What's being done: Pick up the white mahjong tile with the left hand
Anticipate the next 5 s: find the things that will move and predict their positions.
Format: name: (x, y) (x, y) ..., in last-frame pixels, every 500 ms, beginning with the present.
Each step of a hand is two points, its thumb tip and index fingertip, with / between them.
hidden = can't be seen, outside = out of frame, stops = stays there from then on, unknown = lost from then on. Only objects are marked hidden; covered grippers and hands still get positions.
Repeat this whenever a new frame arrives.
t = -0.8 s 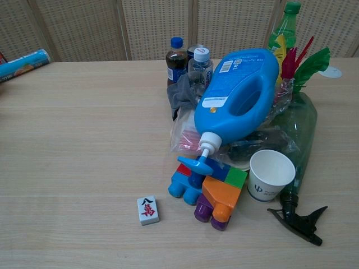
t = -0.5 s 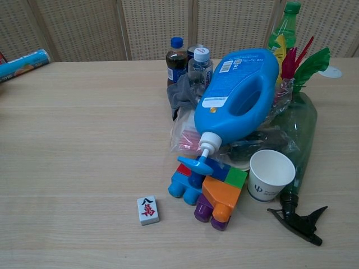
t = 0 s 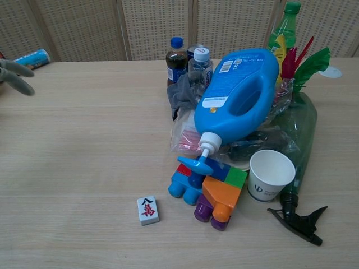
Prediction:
white mahjong tile: (148, 211) (148, 211) (148, 211) (148, 211) (148, 211) (148, 211) (148, 211) (145, 212) (141, 214) (139, 211) (137, 178)
left robot hand: (0, 128)/(33, 93) (61, 188)/(116, 149) (95, 217)/(151, 186) (102, 215)/(151, 186) (116, 217)/(163, 190) (121, 218)/(168, 194) (124, 222)/(171, 198) (128, 224)/(161, 204) (129, 220)/(148, 204) (127, 215)/(143, 199) (125, 183)/(141, 166)

